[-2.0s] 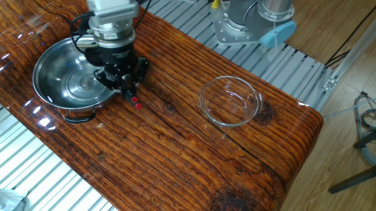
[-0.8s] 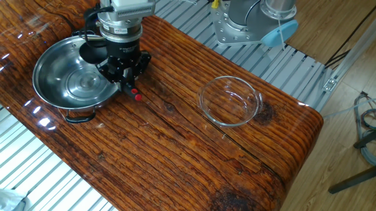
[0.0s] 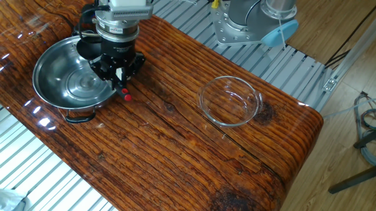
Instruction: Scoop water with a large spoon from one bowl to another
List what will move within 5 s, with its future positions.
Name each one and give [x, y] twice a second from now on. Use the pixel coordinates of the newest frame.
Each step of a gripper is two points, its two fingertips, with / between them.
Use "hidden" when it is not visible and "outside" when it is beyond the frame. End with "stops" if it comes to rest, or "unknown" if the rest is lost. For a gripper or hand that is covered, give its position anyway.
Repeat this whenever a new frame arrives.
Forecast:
black ladle with red tip: [105, 67] [109, 73] [113, 78] [115, 83] [115, 85] [111, 83] [106, 77] [102, 72] [102, 71] [101, 68] [101, 67]
gripper: [118, 86]/[118, 86] [124, 92]/[124, 92] [124, 97]/[124, 97] [127, 101]/[127, 101] [125, 105]/[125, 105] [121, 103]/[121, 103] [114, 96]/[114, 96] [109, 92]/[109, 92] [109, 90]/[109, 90] [108, 81]/[107, 81] [108, 77]/[108, 77]

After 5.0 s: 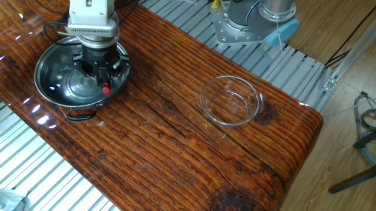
black ladle with red tip: [101, 67] [101, 67] [101, 68] [101, 73] [102, 78] [101, 83] [101, 84] [100, 83] [100, 84] stops
gripper: [108, 77]/[108, 77] [108, 77]/[108, 77] [109, 79]/[109, 79] [110, 84]/[109, 84] [106, 95]/[105, 95] [103, 102]/[102, 102] [102, 102]/[101, 102] [100, 101]/[100, 101] [99, 101]/[99, 101] [100, 103]/[100, 103] [99, 106]/[99, 105]

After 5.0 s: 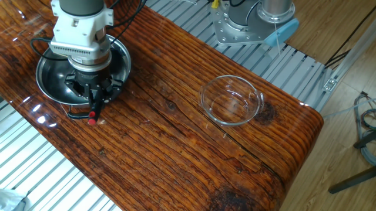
black ladle with red tip: [98, 86] [98, 81] [99, 76] [99, 71] [102, 64] [104, 61] [105, 61] [106, 66] [107, 70] [107, 72] [106, 73]
gripper: [99, 105]/[99, 105] [98, 104]/[98, 104] [98, 94]/[98, 94] [101, 84]/[100, 84] [102, 73]/[102, 73] [104, 64]/[103, 64] [106, 61]/[106, 60] [109, 69]/[109, 69] [109, 73]/[108, 73] [107, 75]/[106, 75] [104, 76]/[104, 76]

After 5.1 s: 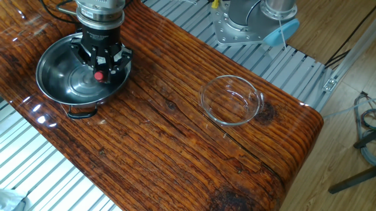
black ladle with red tip: [106, 73] [106, 74] [106, 76] [106, 77] [106, 75] [108, 68] [110, 62] [112, 56] [114, 52] [116, 51] [118, 50]
gripper: [104, 76]/[103, 76] [104, 78]/[103, 78] [104, 80]/[104, 79] [103, 81]/[103, 81] [103, 74]/[103, 74] [106, 59]/[105, 58] [110, 51]/[110, 51] [118, 47]/[117, 47] [120, 43]/[120, 43] stops

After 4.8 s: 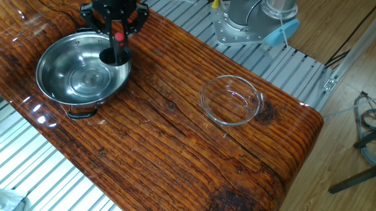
black ladle with red tip: [117, 50] [120, 49] [127, 47] [138, 47] [146, 49] [152, 48] [158, 46] [166, 45] [176, 45] [181, 45] [181, 43]
gripper: [120, 43]/[119, 43] [122, 42]/[122, 42] [128, 37]/[127, 37] [136, 34]/[135, 34] [144, 33]/[143, 33] [149, 32]/[149, 32] [155, 30]/[155, 30] [164, 30]/[163, 30] [173, 29]/[172, 29] [181, 30]/[181, 30] [182, 29]/[182, 29]

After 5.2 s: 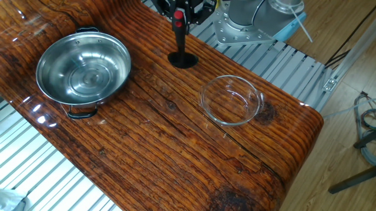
black ladle with red tip: [181, 42] [178, 44] [178, 46] [184, 44] [196, 46] [206, 49] [214, 54] [215, 57] [212, 56] [210, 53] [209, 52]
gripper: [181, 27]/[180, 27] [179, 29]/[178, 29] [179, 32]/[178, 31] [183, 29]/[183, 29] [198, 30]/[197, 30] [212, 34]/[211, 34] [221, 39]/[220, 39] [217, 43]/[217, 42] [214, 40]/[214, 40] [213, 35]/[213, 35] [211, 37]/[210, 36]

